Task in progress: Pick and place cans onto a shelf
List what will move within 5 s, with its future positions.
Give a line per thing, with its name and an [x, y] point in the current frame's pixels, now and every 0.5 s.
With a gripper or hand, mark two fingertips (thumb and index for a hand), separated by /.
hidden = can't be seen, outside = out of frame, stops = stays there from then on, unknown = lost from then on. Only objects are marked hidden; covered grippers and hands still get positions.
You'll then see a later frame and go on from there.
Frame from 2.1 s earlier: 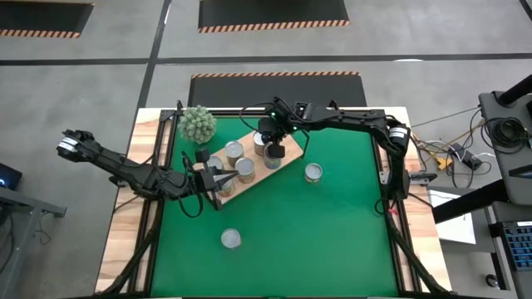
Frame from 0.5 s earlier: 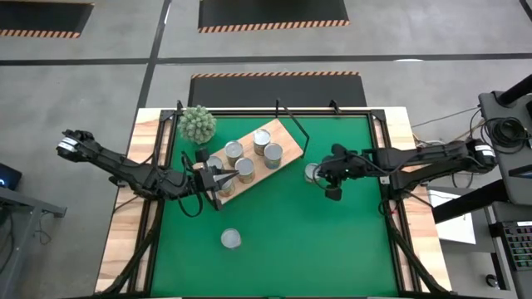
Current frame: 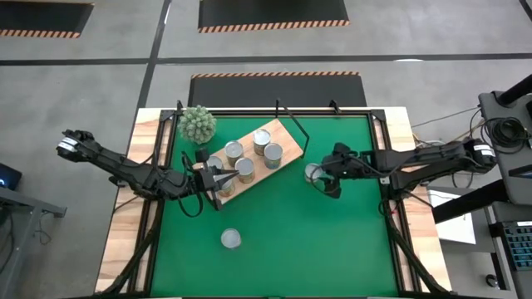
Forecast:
short silver can: [313, 174] [313, 174] [313, 174] [312, 174] [307, 174] [301, 173] [299, 165] [296, 157] [290, 155] stops
robot's right gripper: [317, 177]/[320, 164] [318, 183]/[322, 167] [310, 180]/[316, 166] [309, 179]/[313, 169] [309, 182]/[313, 171] [298, 179]/[301, 166] [298, 166]/[303, 153] [293, 162]/[299, 150] [286, 159]/[294, 147] stops

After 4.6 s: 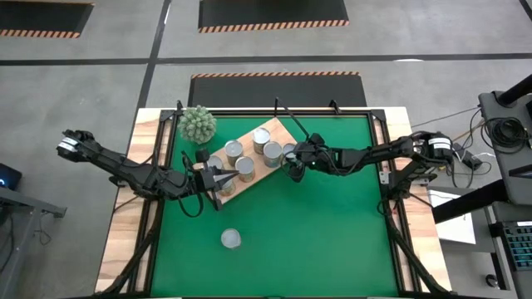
robot's right gripper: [286, 157]/[295, 144] [286, 156]/[295, 143] [288, 153]/[297, 139] [292, 155]/[300, 140] [297, 155]/[300, 139] [298, 151]/[298, 150] [294, 154]/[294, 154] [296, 161]/[296, 160] [292, 155]/[292, 155] [297, 158]/[297, 157] [302, 167]/[302, 167]

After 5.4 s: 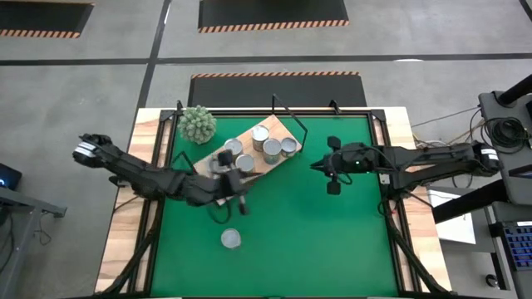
robot's left gripper: [263, 173]/[263, 173] [287, 151]/[287, 151] [299, 146]/[299, 146] [302, 159]/[302, 159] [297, 153]/[297, 153] [296, 147]/[296, 147] [296, 146]/[296, 146] [292, 144]/[292, 144] [295, 149]/[295, 149] [294, 147]/[294, 147] [295, 142]/[295, 142]
robot's right gripper: [309, 166]/[309, 166] [321, 162]/[321, 161] stops

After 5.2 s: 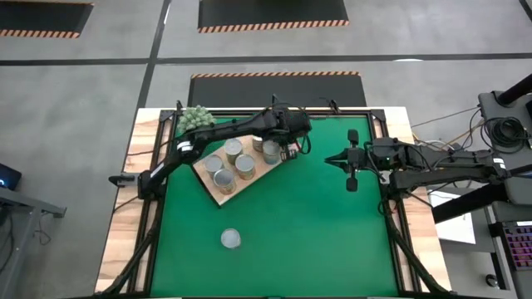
robot's left gripper: [289, 137]/[289, 137] [291, 139]/[291, 139] [300, 144]/[300, 144] [286, 165]/[286, 165] [271, 172]/[271, 172] [258, 167]/[258, 167] stops
robot's right gripper: [325, 160]/[325, 160] [325, 160]/[325, 160] [325, 160]/[325, 160] [320, 162]/[320, 162] [303, 160]/[303, 160] [293, 154]/[293, 153] [290, 148]/[291, 148] stops

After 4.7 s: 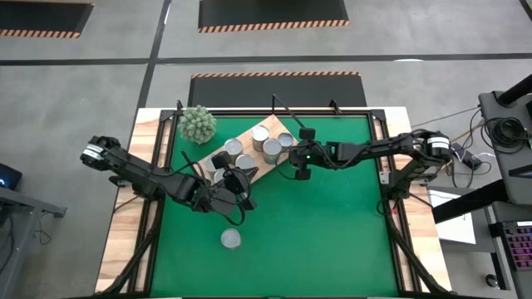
short silver can: [285, 142] [283, 140] [283, 140] [283, 140] [283, 140] [283, 140] [283, 140] [282, 139] [281, 137] [279, 134] [278, 132]
hand on the right: outside outside outside outside outside outside [329, 297]/[335, 291] [323, 297]/[331, 290] [317, 297]/[330, 288] [312, 296]/[327, 285] outside
robot's left gripper: [257, 168]/[257, 168] [257, 168]/[257, 168] [257, 168]/[257, 168] [258, 168]/[258, 168] [236, 152]/[236, 152] [226, 155]/[226, 155] stops
robot's right gripper: [290, 149]/[290, 149] [289, 147]/[289, 147] [288, 144]/[288, 144] [286, 140]/[286, 140] [285, 127]/[285, 127] [284, 138]/[284, 138] [284, 136]/[284, 136] [282, 136]/[282, 136] [279, 136]/[279, 136] [276, 129]/[276, 129] [275, 125]/[275, 125]

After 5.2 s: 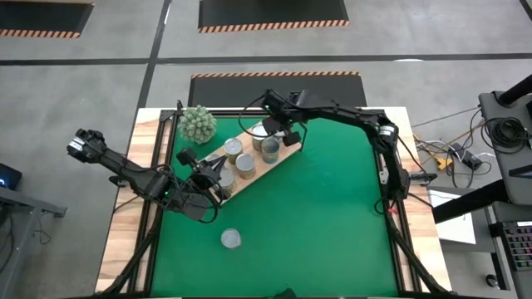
silver can: [231, 239] [231, 239] [231, 239] [262, 228] [287, 219] [289, 218] [289, 218] [289, 218] [294, 212] [294, 212] hidden
robot's left gripper: [226, 156]/[226, 156] [235, 164]/[235, 164] [220, 234]/[220, 234] [240, 231]/[240, 231] [262, 229]/[262, 229] [263, 224]/[263, 224] [265, 224]/[265, 224] [274, 225]/[274, 225] [291, 221]/[291, 221] [293, 221]/[293, 221] [296, 212]/[297, 216]
robot's right gripper: [277, 123]/[277, 123] [282, 157]/[282, 157] [295, 192]/[295, 192] [292, 191]/[292, 191] [304, 195]/[304, 195] [300, 201]/[299, 199] [307, 214]/[304, 201] [299, 222]/[298, 207] [305, 209]/[306, 196] [316, 197]/[317, 184] [323, 194]/[324, 181]

